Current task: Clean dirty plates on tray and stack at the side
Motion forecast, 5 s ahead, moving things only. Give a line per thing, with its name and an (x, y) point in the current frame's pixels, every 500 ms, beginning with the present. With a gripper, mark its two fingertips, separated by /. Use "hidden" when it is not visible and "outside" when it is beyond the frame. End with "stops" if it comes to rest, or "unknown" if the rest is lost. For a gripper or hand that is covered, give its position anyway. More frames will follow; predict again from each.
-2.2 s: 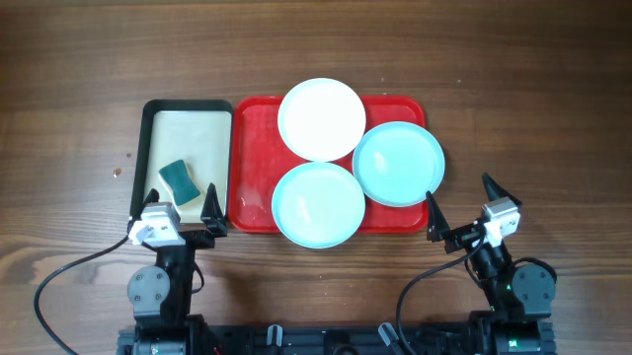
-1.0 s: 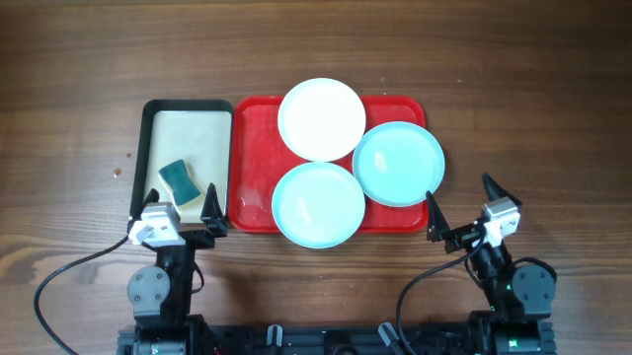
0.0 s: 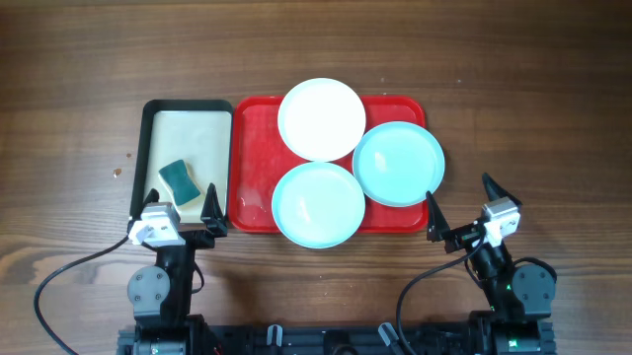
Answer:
green and yellow sponge: (181, 183) (181, 183) (181, 183) (181, 183) (181, 183) (181, 183) (181, 183) (181, 184) (183, 184) (188, 172) (181, 133)
robot's left gripper: (159, 190)/(210, 185) (160, 188)/(211, 185) (141, 176)/(198, 169) (155, 141)/(207, 124) (141, 152)/(174, 133) (143, 147)/(170, 132) (159, 174)/(183, 162) (175, 186)/(191, 176) (184, 184)/(185, 184) (190, 168)/(190, 168) (176, 130)/(176, 130)
robot's right gripper: (429, 192)/(481, 175) (428, 193)/(481, 175) (452, 171)/(514, 149) (419, 70)/(457, 71) (362, 106)/(382, 103) (363, 107)/(370, 106) (359, 110)/(361, 110) stops

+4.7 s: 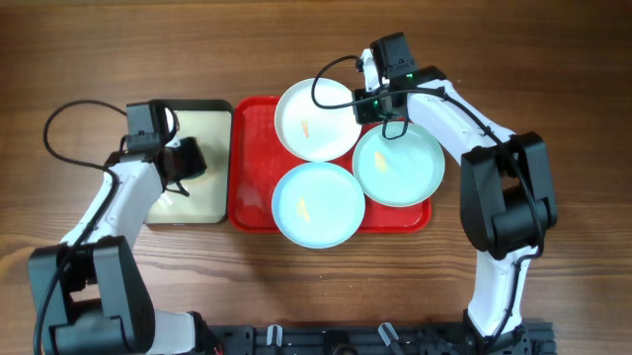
white plate: (318, 119) (315, 120) (308, 121) (308, 121) (308, 121) (308, 121) (307, 121) (305, 121) (301, 123) (296, 125) (294, 127)
green and yellow sponge: (191, 164) (174, 113) (183, 126) (187, 131) (187, 129) (187, 118) (165, 92) (178, 71) (203, 72) (229, 78) (254, 99)
robot's left gripper: (190, 159)/(190, 159) (170, 120)/(170, 120) (181, 134)/(181, 134) (185, 136)/(185, 136) (185, 136)/(185, 136) (183, 121)/(183, 121) (170, 109)/(170, 109) (174, 80)/(174, 80) (189, 110)/(189, 110) (202, 78)/(202, 78) (266, 114)/(266, 114)
robot's right gripper: (357, 111)/(363, 110) (358, 111)/(358, 111) (347, 114)/(356, 112) (350, 112)/(351, 112) (350, 113)/(351, 113) (350, 113)/(351, 113) (349, 113)/(349, 113) (348, 113)/(348, 113) (347, 113)/(348, 113) (344, 114)/(345, 114) (334, 118)/(334, 118)

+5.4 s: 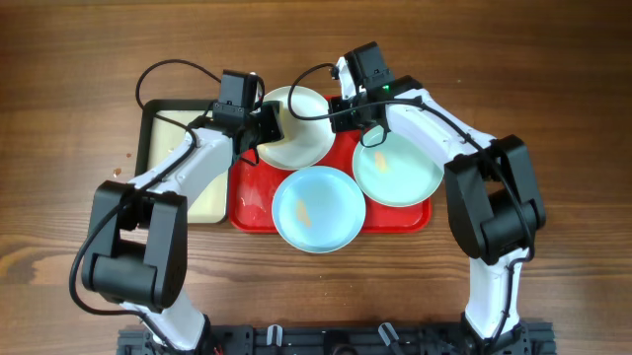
green and yellow sponge: (275, 124) (278, 125) (280, 126) (296, 126) (298, 124) (276, 128) (280, 137) (287, 135) (281, 126) (274, 132) (283, 137)
robot's left gripper: (273, 123)/(273, 123) (277, 127)/(277, 127) (281, 128)/(281, 128) (309, 130)/(309, 130) (299, 112)/(299, 112) (275, 129)/(275, 129) (277, 140)/(277, 140) (307, 141)/(307, 141) (299, 135)/(299, 135) (263, 135)/(263, 135) (277, 141)/(277, 141)

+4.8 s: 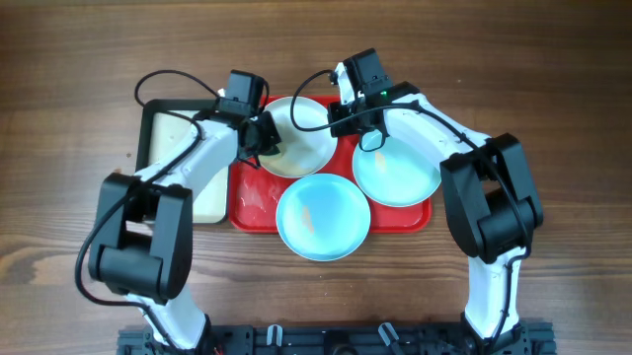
white plate: (295, 137) (298, 137) (297, 137) (296, 136) (294, 124) (290, 96) (288, 93) (287, 97) (285, 102) (283, 107) (266, 87)
green and yellow sponge: (270, 137) (302, 138) (251, 140) (200, 143) (171, 147) (176, 156) (177, 159) (177, 160) (178, 161) (178, 161) (180, 169)
robot's left gripper: (267, 140)/(267, 140) (300, 139)/(300, 139) (274, 112)/(274, 112) (180, 129)/(180, 129) (175, 155)/(175, 155) (177, 160)/(177, 159) (176, 160)/(176, 160) (177, 161)/(177, 161) (177, 162)/(177, 162) (177, 162)/(177, 162) (180, 170)/(180, 170)
robot's right gripper: (333, 122)/(333, 122) (335, 121)/(335, 121) (329, 122)/(338, 121) (332, 122)/(334, 121) (334, 123)/(335, 123) (333, 88)/(333, 88) (306, 76)/(307, 76) (318, 96)/(336, 94) (322, 103)/(332, 102) (325, 101)/(325, 101) (308, 74)/(308, 74)

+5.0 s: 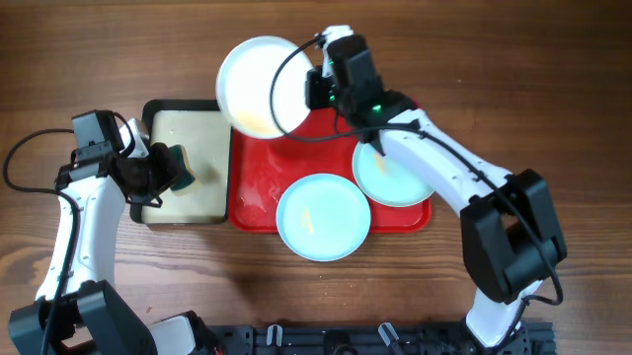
white plate: (266, 87) (227, 91) (195, 92) (171, 89) (177, 76) (182, 76) (191, 81) (204, 89) (282, 69) (449, 81) (483, 105)
green and yellow sponge: (180, 169) (182, 177) (184, 182) (184, 182) (183, 181) (182, 176) stops
robot's left gripper: (180, 170)/(180, 170) (184, 184)/(184, 183) (184, 185)/(184, 185) (184, 185)/(184, 185) (183, 181)/(183, 181) (182, 179)/(182, 179) stops
robot's right gripper: (308, 74)/(308, 74) (261, 91)/(261, 91) (246, 71)/(246, 71) (208, 63)/(208, 63) (199, 57)/(199, 57) (197, 58)/(198, 58) (197, 58)/(197, 57) (230, 68)/(231, 68) (314, 57)/(315, 57) (513, 92)/(513, 93) (523, 129)/(523, 129)

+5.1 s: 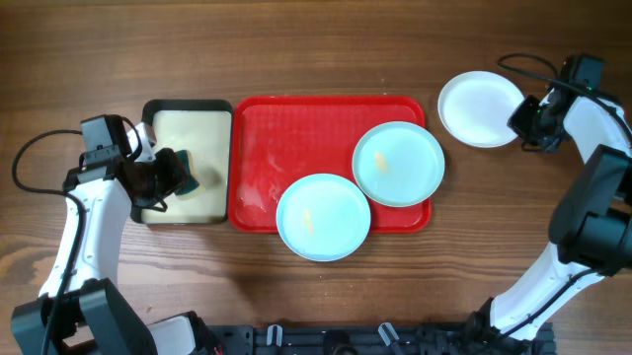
light blue plate: (323, 217) (323, 217) (323, 217) (323, 217) (313, 214) (306, 181) (300, 140) stops
robot's right gripper: (517, 130)/(518, 131) (495, 106)/(520, 119) (369, 204)/(390, 200) (368, 216)/(374, 216) (357, 214)/(358, 214) (343, 142)/(343, 142) (339, 135)/(346, 136) (334, 78)/(353, 72) (335, 112)/(344, 108) (342, 132)/(350, 129) (344, 134)/(348, 132)

